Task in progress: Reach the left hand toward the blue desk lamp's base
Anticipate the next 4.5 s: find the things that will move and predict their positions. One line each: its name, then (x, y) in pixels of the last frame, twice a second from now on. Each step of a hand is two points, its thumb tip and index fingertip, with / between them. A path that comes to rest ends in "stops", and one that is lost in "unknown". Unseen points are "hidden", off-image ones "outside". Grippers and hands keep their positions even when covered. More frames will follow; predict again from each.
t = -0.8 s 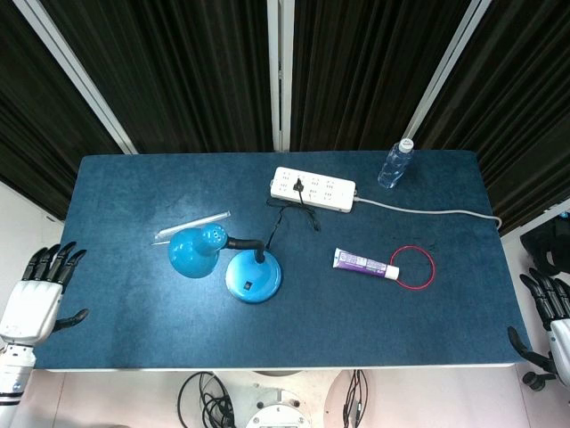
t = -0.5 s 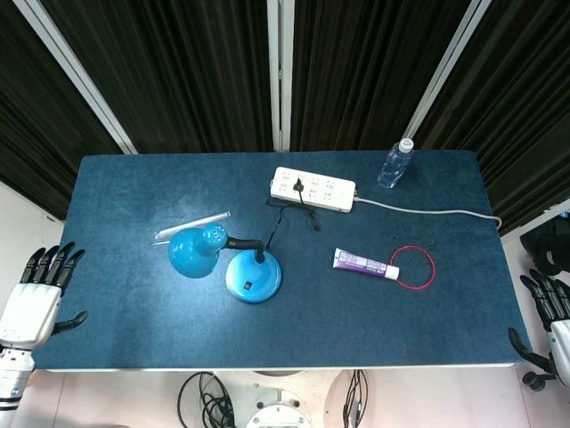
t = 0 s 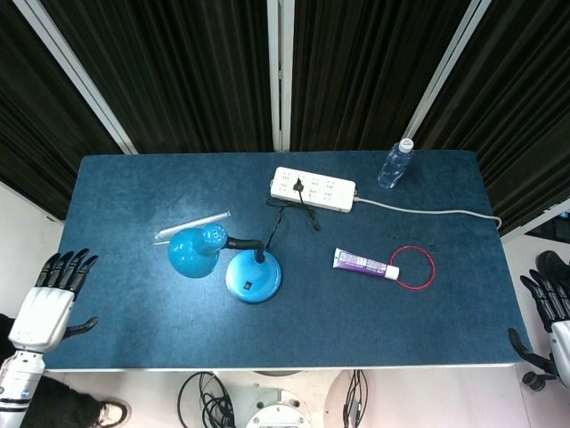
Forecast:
left robot hand: (96, 319)/(97, 257) (145, 325)/(153, 280) (191, 327)/(206, 297) (221, 319)/(238, 291) (230, 311)/(247, 286) (232, 310)/(248, 286) (232, 309)/(249, 285) (183, 300)/(195, 272) (132, 292)/(139, 259) (85, 292)/(85, 248)
right robot hand: (511, 330)/(521, 276) (513, 330)/(522, 277) (515, 330)/(525, 278) (519, 329)/(532, 276) (523, 326)/(536, 273) (525, 326)/(539, 273) (527, 326)/(540, 273) (522, 328)/(535, 275) (516, 329)/(528, 276) (506, 329)/(515, 276)

